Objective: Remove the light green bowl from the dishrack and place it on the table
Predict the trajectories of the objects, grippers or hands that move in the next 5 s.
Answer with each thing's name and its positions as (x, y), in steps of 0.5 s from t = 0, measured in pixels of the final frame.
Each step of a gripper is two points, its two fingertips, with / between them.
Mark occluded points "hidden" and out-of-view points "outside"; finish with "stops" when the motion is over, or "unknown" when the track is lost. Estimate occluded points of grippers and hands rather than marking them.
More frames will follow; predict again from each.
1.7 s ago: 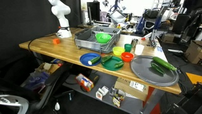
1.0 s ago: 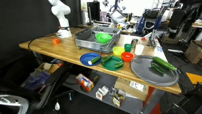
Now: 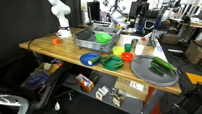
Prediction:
gripper: (139, 25)/(132, 27) (139, 24)/(132, 26) (120, 20)/(114, 24) (106, 24)/(101, 28) (105, 23)/(100, 28) (105, 26)/(100, 30) (103, 32)/(98, 36) (103, 34)/(98, 39) (104, 37)/(99, 41) (102, 39)/(100, 41) (101, 39)/(100, 39)

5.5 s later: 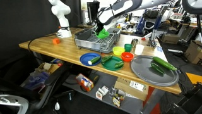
light green bowl: (102, 33) (102, 26) (112, 24) (127, 26) (146, 34) (154, 36) (159, 37) (162, 41) (157, 45) (155, 48) (154, 49)
gripper: (98, 34)/(97, 35) (97, 27)/(96, 27) (104, 25)/(104, 25) (119, 26)/(118, 27) (139, 36)/(139, 36) (142, 36)/(141, 36) (149, 36)/(148, 36) (152, 40)/(152, 40) (149, 45)/(148, 45) (146, 46)/(146, 46) (147, 48)/(146, 48)

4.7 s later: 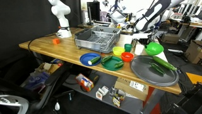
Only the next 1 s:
gripper: (146, 48)/(146, 48) (147, 48)/(144, 48) (148, 40)/(140, 40)

